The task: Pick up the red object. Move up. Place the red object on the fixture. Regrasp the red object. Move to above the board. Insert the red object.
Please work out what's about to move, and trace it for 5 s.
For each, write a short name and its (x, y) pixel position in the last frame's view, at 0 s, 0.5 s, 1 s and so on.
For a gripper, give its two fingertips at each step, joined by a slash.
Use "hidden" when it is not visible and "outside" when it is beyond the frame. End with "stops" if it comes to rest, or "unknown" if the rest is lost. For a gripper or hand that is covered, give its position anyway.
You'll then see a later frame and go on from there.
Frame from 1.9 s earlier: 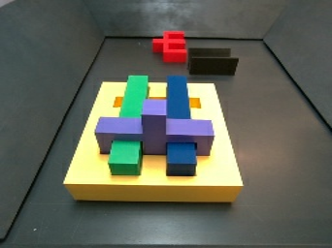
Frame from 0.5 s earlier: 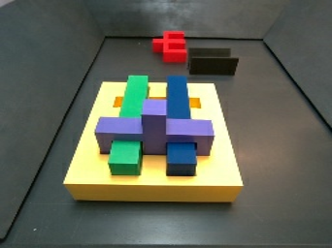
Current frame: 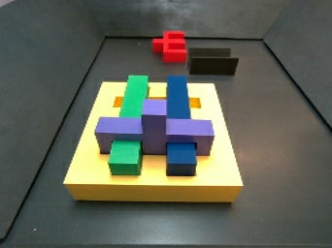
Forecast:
white robot gripper: outside outside outside outside (158, 24)/(157, 12) (158, 39)/(158, 27) (157, 49)/(157, 37) (158, 49)/(158, 39) (159, 50)/(159, 42) stops

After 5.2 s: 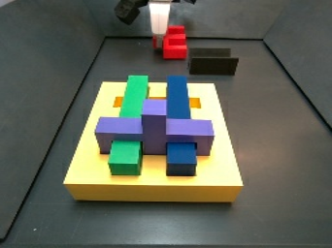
red three-pronged block: (172, 42) (172, 42) (174, 26) (183, 19) (195, 7) (201, 1) (202, 2) (199, 4) (192, 6) (198, 11) (207, 16)
white robot gripper: (159, 48)/(160, 41) (159, 48)/(160, 41) (160, 31)/(160, 25) (168, 23)/(167, 18) (178, 9)/(175, 5) (185, 1)/(179, 0) (188, 3)/(179, 0) (192, 6)/(179, 0) (196, 8)/(179, 3) (206, 13)/(188, 10) (219, 11)/(200, 11)

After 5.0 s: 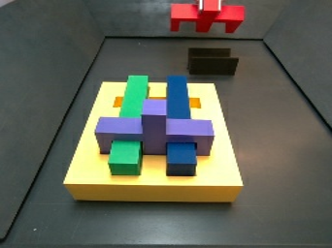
red three-pronged block: (207, 16) (212, 26) (217, 37) (220, 46) (215, 51) stops
white robot gripper: (219, 11)/(200, 11) (225, 22)/(206, 22) (230, 32)/(212, 33) (233, 42)/(215, 43) (227, 48)/(210, 49) (235, 48)/(200, 49) (240, 42)/(205, 43) (245, 37)/(210, 37) (249, 33)/(213, 32) (248, 33)/(213, 33) (245, 34)/(209, 35)

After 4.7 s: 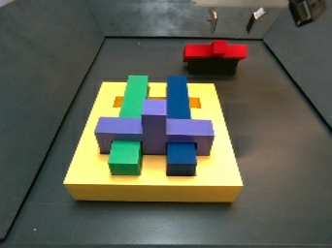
red three-pronged block: (215, 53) (215, 53) (215, 53) (215, 53) (215, 53) (215, 53) (215, 53) (215, 52) (216, 51) (221, 36) (227, 21)
white robot gripper: (248, 33)/(213, 33) (243, 35)/(207, 36) (239, 42)/(203, 43) (236, 48)/(201, 49) (237, 48)/(202, 49) (235, 50)/(201, 51) (233, 52)/(199, 52) (231, 50)/(205, 50) (229, 48)/(210, 49) (234, 32)/(217, 31) (240, 15)/(223, 15)

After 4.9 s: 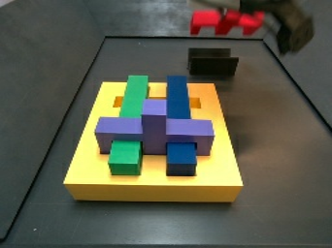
red three-pronged block: (227, 21) hidden hidden hidden hidden hidden (161, 48) (159, 55) (156, 64) (154, 68) (155, 70)
white robot gripper: (240, 15)/(223, 15) outside outside outside outside outside (175, 38)/(147, 38) (173, 47)/(145, 47) (169, 56)/(142, 56) (167, 61)/(140, 61) (168, 63)/(141, 63)

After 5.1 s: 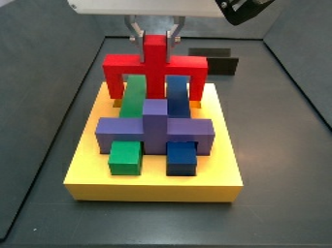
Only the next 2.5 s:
red three-pronged block: (155, 70) (160, 74) (159, 79) (157, 81) (157, 86) (158, 92)
white robot gripper: (168, 63)/(142, 63) (173, 66)/(147, 66) (172, 72)/(147, 71) (169, 74)/(144, 73) (169, 80)/(145, 79) (170, 85)/(146, 85)

